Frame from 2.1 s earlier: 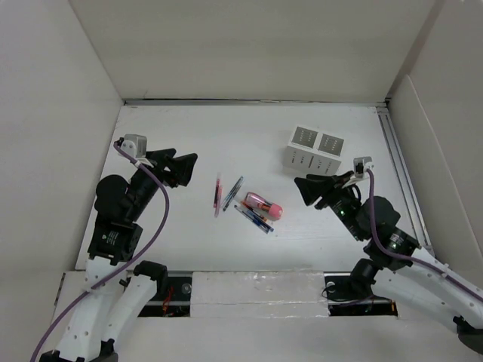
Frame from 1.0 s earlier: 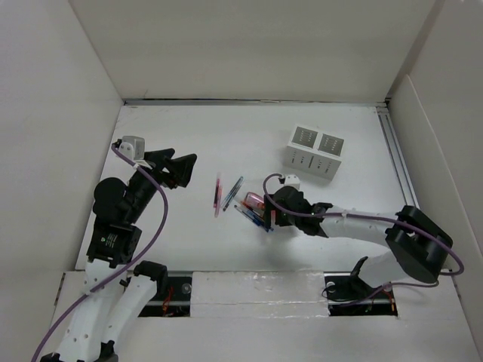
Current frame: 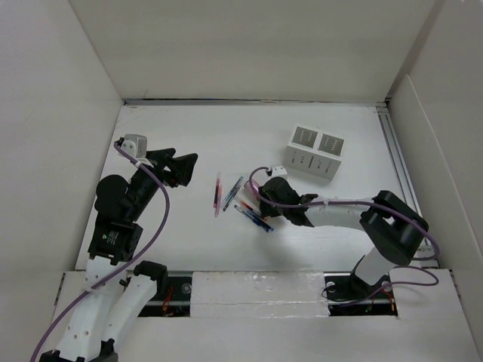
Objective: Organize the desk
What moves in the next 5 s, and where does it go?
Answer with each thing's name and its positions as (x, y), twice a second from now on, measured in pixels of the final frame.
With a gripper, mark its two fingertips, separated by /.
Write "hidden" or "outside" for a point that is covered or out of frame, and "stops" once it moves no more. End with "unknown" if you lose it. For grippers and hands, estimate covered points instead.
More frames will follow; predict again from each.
clear tube with pink cap: (260, 196) (270, 192) (278, 171) (313, 141) (338, 128) hidden (333, 145) hidden (329, 146) stops
robot's left gripper: (174, 148)/(196, 153) (176, 148)/(197, 153) (175, 149)/(196, 155) (184, 151)/(204, 159) (188, 152)/(207, 160) (187, 151)/(207, 159) (184, 151)/(204, 158) stops
robot's right gripper: (261, 207)/(272, 205) (268, 193)/(279, 192) (275, 182)/(287, 180) (326, 122)/(339, 126) (341, 137)/(353, 141) (336, 143)/(348, 147) (330, 138)/(347, 144) (275, 169)/(276, 169) (239, 200)/(244, 199) (235, 199)/(241, 197) (238, 197)/(242, 195)

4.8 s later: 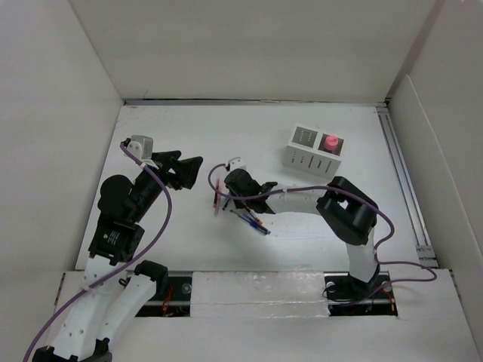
orange pen: (250, 210) (257, 206) (287, 149) hidden hidden hidden hidden (306, 143) stops
blue pen with clear cap: (255, 222) (248, 229) (248, 229) (248, 229) (248, 229) (248, 229) (248, 229) (248, 229) (248, 229) (246, 226) (253, 219)
ballpoint pen with blue cap: (248, 222) (242, 231) stops
robot's right gripper: (236, 199)/(240, 197) (250, 191)/(252, 190) (282, 128)/(285, 128) (320, 102)/(322, 104) (320, 105)/(322, 106) (309, 113)/(314, 116) (277, 124)/(277, 124) (241, 212)/(247, 210) (235, 218)/(240, 216) (235, 216)/(240, 213) (247, 205)/(247, 205)

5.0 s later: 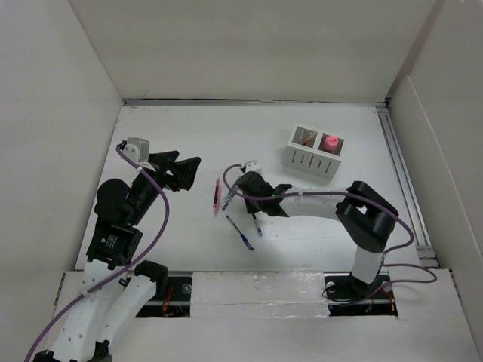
blue pen with clear cap: (254, 218) (296, 141) hidden hidden hidden (307, 140) (307, 140) (307, 140) (307, 140) hidden hidden
ballpoint pen with blue cap: (240, 233) (240, 233) (240, 233) (240, 233) (240, 233) (240, 233) (240, 233) (244, 228) (254, 213) (285, 156) (304, 128)
robot's left gripper: (178, 151)/(199, 157) (177, 151)/(198, 157) (177, 151)/(198, 157) (178, 151)/(199, 157) (180, 152)/(195, 156) (181, 152)/(194, 156) (179, 152)/(194, 156) (167, 152)/(183, 155) (165, 152)/(182, 155) (167, 153)/(184, 156) (168, 154)/(185, 157)
robot's right gripper: (250, 203)/(250, 203) (308, 120)/(308, 120) (324, 107)/(324, 107) (314, 117)/(320, 120) (282, 136)/(282, 136) (234, 214)/(244, 209) (230, 220)/(238, 216) (228, 217)/(231, 215) (243, 213)/(244, 213) (282, 136)/(283, 136) (320, 95)/(321, 95)

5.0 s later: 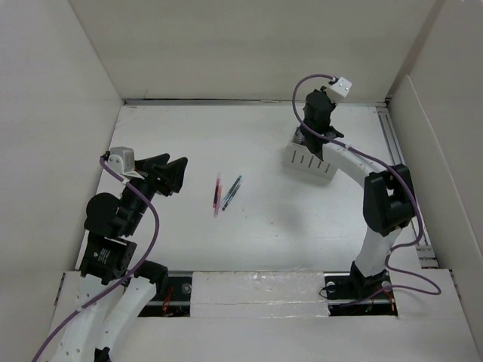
ballpoint pen with blue cap: (305, 126) hidden hidden (309, 140) stops
black pen: (232, 195) (232, 195) (232, 195) (232, 195) (232, 195) (235, 195) (250, 196) (251, 196) (258, 189) (288, 143) hidden
robot's right gripper: (321, 96)/(322, 97) (325, 107)/(326, 108) (305, 108)/(305, 108) (236, 182)/(245, 182) (231, 187)/(237, 186) (235, 190)/(239, 190) (245, 190)/(251, 189) (249, 181)/(254, 180) (252, 180)/(252, 180) (292, 121)/(292, 121) (323, 104)/(323, 104)

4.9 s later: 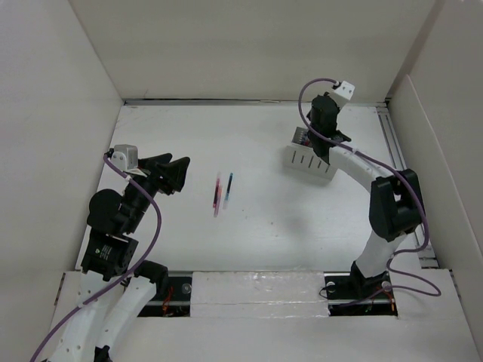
teal pen: (228, 191) (228, 191) (228, 191) (228, 191) (233, 190) (264, 161) (292, 130) hidden hidden (302, 134) (302, 134)
robot's right gripper: (322, 104)/(322, 104) (308, 119)/(315, 122) (262, 131)/(262, 131) (227, 176)/(236, 175) (230, 178)/(234, 177) (249, 176)/(249, 176) (328, 98)/(328, 98) (324, 105)/(324, 105) (309, 115)/(321, 120) (243, 150)/(243, 150) (217, 183)/(223, 182)

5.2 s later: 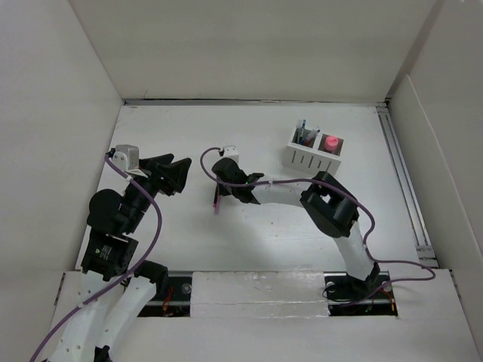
pastel pink highlighter: (218, 201) (228, 200) (239, 199) (265, 158) hidden hidden hidden (300, 139) stops
red pen: (217, 190) (217, 190) (217, 190) (217, 190) (217, 190) (217, 190) (217, 190) (217, 190) (217, 190) (220, 191) (227, 195)
robot's right gripper: (220, 185)/(224, 185) (224, 186)/(229, 185) (235, 186)/(235, 186) (313, 103)/(314, 104) (327, 106)/(327, 106) (316, 116)/(317, 117) (299, 118)/(305, 121) (218, 171)/(223, 170) (212, 181)/(221, 179) (216, 178)/(217, 178) (233, 186)/(233, 186)

